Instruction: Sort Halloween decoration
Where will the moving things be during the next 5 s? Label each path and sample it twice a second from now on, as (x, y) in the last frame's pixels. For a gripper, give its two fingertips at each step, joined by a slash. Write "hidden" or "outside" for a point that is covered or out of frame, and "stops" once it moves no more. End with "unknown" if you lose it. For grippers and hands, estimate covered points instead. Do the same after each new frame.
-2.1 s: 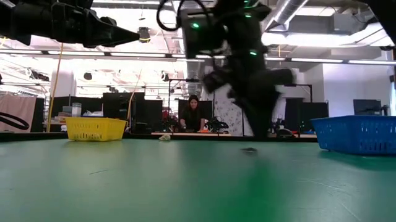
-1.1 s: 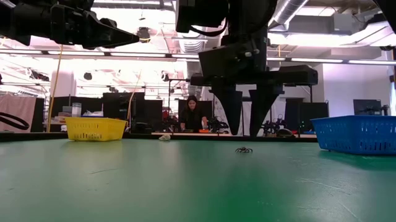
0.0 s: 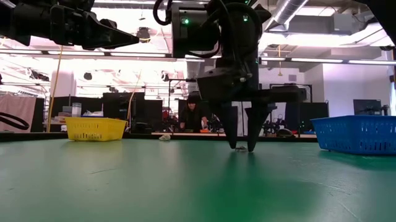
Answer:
black toy spider: (241, 149) (241, 149) (240, 149) (239, 149) (238, 149) (231, 149) (215, 148) (199, 148) (186, 147) stops
robot's left gripper: (138, 38)/(132, 37) (138, 38)/(132, 37) (138, 38)/(132, 37) (137, 40)/(131, 39) (137, 40)/(131, 39) (137, 39)/(131, 39) (137, 43)/(130, 43) (158, 64)/(151, 59) (191, 124)/(187, 125) (192, 139)/(186, 141) (189, 144)/(181, 147)
robot's right gripper: (252, 150)/(235, 147) (247, 149)/(232, 145) (247, 139)/(237, 138) (243, 138)/(240, 138) (248, 147)/(245, 146) (230, 152)/(230, 151) (189, 104)/(191, 108) (233, 61)/(236, 65) (237, 62)/(238, 68) stops

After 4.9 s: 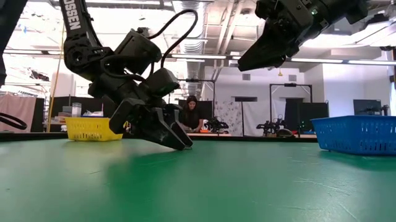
black toy spider: (185, 147) (184, 147) (180, 147) (176, 147) (176, 147) (176, 147) (174, 146) hidden (176, 142) (229, 152) (229, 152)
robot's left gripper: (189, 144)/(181, 147) (184, 150)/(175, 154) (183, 146)/(181, 148) (183, 93)/(181, 91) (168, 101)/(174, 96) (180, 132)/(192, 132) (162, 153)/(173, 156) (161, 156)/(167, 158) (175, 137)/(180, 137) (224, 99)/(226, 95) (227, 123)/(220, 126)
robot's right gripper: (238, 64)/(239, 69) (238, 64)/(239, 69) (238, 64)/(239, 69) (238, 64)/(239, 70) (240, 62)/(240, 68) (249, 49)/(247, 58) (261, 48)/(256, 58) (260, 48)/(255, 57) (265, 56)/(259, 64) (284, 8)/(276, 22) (284, 10)/(277, 22)

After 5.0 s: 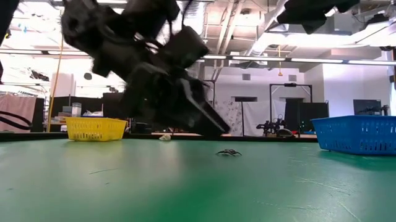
black toy spider: (229, 152) (226, 153) (222, 153) hidden hidden hidden (231, 154) (238, 155) (239, 155) stops
robot's left gripper: (227, 123)/(220, 126) (240, 156)/(232, 159) (241, 117)/(232, 114) (223, 147)/(215, 149) (205, 162)/(195, 166) (218, 138)/(214, 137) (223, 110)/(218, 108) (240, 145)/(236, 150) (237, 152)/(231, 156) (236, 154)/(230, 157) (241, 153)/(235, 157)

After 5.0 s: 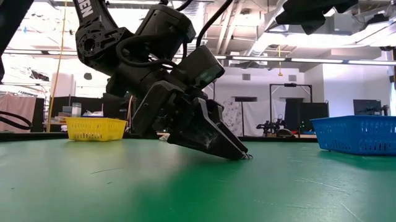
black toy spider: (241, 156) (241, 156) (241, 156) (240, 157) (240, 157) (264, 154) (266, 156) (266, 156) (266, 156) (266, 156) hidden
robot's left gripper: (241, 153)/(235, 157) (245, 148)/(239, 151) (248, 143)/(243, 146) (237, 159)/(229, 163) (235, 160)/(231, 163) (262, 110)/(261, 111) (281, 115)/(282, 113) (266, 98)/(285, 97) (262, 122)/(288, 125) (256, 143)/(281, 147) (257, 169)/(275, 177)
robot's right gripper: (283, 10)/(276, 22) (283, 9)/(276, 21) (284, 10)/(276, 22) (284, 10)/(276, 22) (283, 9)/(276, 21) (280, 3)/(273, 16) outside/(282, 4) outside/(281, 5) outside/(280, 2) outside/(280, 3) outside/(278, 9)

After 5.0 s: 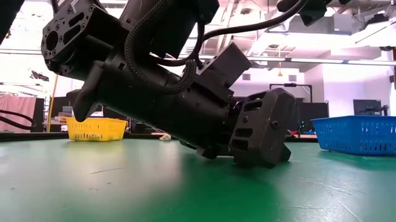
robot's left gripper: (257, 169)/(275, 177) (264, 170)/(273, 175) (255, 121)/(264, 125) (283, 77)/(289, 74) (336, 49)/(344, 45) (359, 76)/(375, 71) (284, 74)/(291, 74) (177, 108)/(177, 108) (171, 133)/(171, 135) (168, 133)/(169, 134) (164, 137)/(165, 138)
robot's right gripper: outside/(278, 9) outside/(278, 9) outside/(278, 9) outside outside outside outside outside outside outside outside

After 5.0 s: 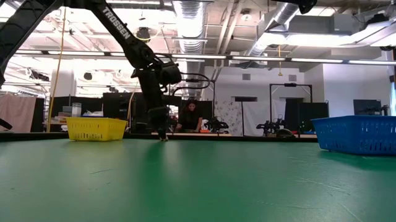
small white toy skull: (163, 138) (164, 137) hidden hidden (176, 137) (176, 137) (176, 137) (176, 137) (174, 136) (159, 125) (124, 93)
robot's left gripper: (164, 137)/(165, 138) (169, 135)/(171, 137) (166, 141)/(168, 143) (165, 143)/(167, 144) (170, 140)/(175, 141) (172, 133)/(179, 133) (174, 133)/(182, 133) (175, 140)/(183, 140) (173, 142)/(177, 143) (166, 127)/(169, 127) (114, 95)/(116, 97)

